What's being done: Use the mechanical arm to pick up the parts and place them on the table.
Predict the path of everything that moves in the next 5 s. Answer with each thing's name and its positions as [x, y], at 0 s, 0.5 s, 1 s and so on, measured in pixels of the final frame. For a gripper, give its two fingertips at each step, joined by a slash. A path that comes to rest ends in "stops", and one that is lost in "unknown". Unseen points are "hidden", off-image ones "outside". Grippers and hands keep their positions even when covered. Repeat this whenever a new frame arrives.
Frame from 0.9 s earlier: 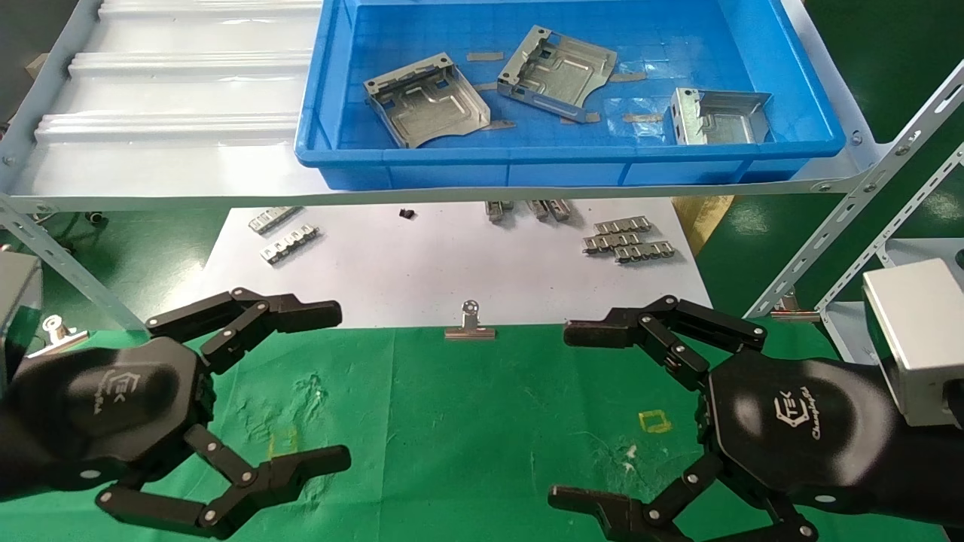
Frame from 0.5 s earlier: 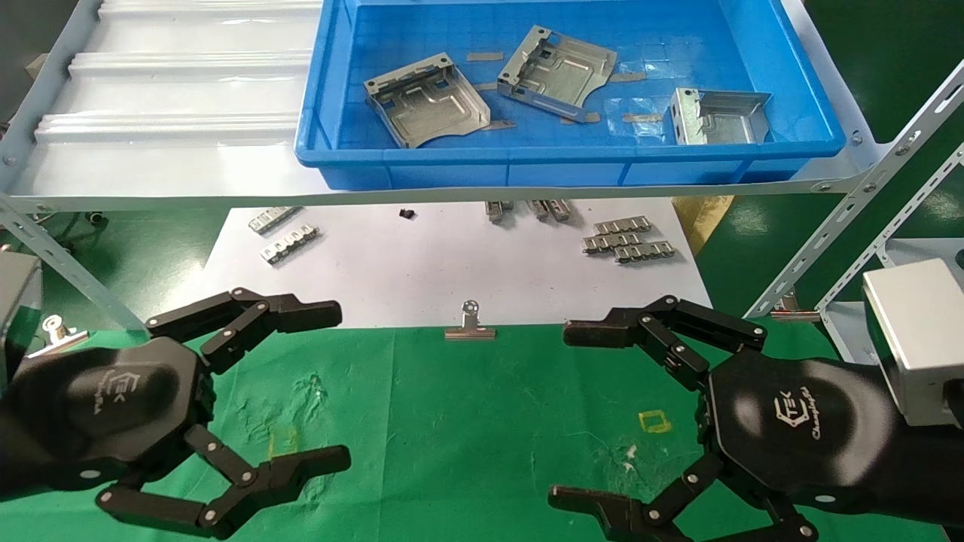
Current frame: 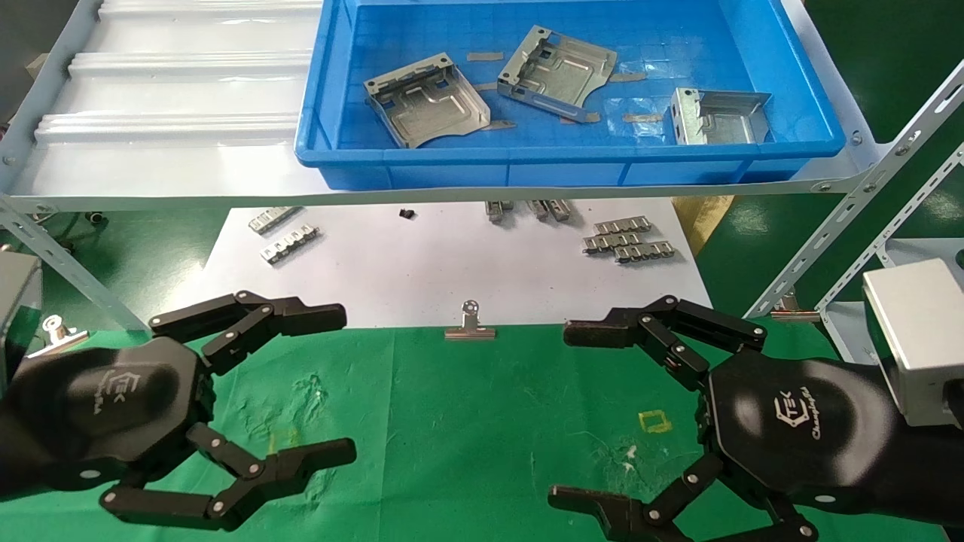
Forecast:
silver sheet-metal bracket: [557, 72] [557, 72] [557, 72] [557, 72] [557, 72] [557, 72] [560, 71] [573, 64] [567, 54] hidden hidden
blue plastic bin: [566, 90] [566, 90] [566, 90] [566, 90] [566, 90] [566, 90] [569, 89] [582, 81] stops
silver sheet-metal bracket: [428, 101] [428, 101] [428, 101] [428, 101] [428, 101] [428, 101] [430, 100] [441, 93] stops
robot's left gripper: [292, 403]/[282, 309] [301, 386]/[293, 318] [307, 363]/[303, 334] [308, 353]/[307, 344] [308, 351]/[307, 346] [308, 352]/[307, 345] [307, 369]/[301, 330] [300, 389]/[291, 317] [290, 405]/[280, 308] stops
robot's right gripper: [555, 516]/[561, 379] [555, 516]/[561, 379] [547, 485]/[557, 355] [510, 194]/[547, 123] [506, 64]/[555, 17] [514, 106]/[556, 62] [510, 123]/[539, 88] [523, 123]/[535, 108] [515, 93]/[520, 88] [501, 38]/[505, 32] [510, 43]/[513, 36]

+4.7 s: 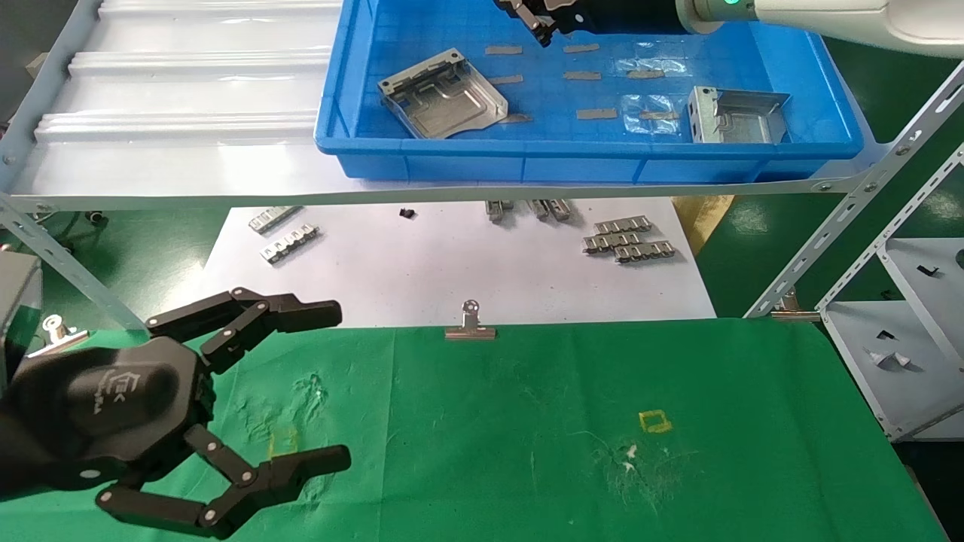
silver sheet-metal bracket: hidden hidden [615, 86] [608, 187] [624, 292] [640, 386] [652, 409] stops
robot's right gripper: [500, 20]/[504, 14] [525, 81]/[527, 74] [574, 144]/[575, 136] [590, 258]/[590, 250] [601, 393]/[600, 386] [638, 453]/[636, 446] [661, 481]/[658, 474] [659, 466]/[655, 455] [616, 420]/[611, 390] [600, 416]/[597, 357] [558, 439]/[559, 366]

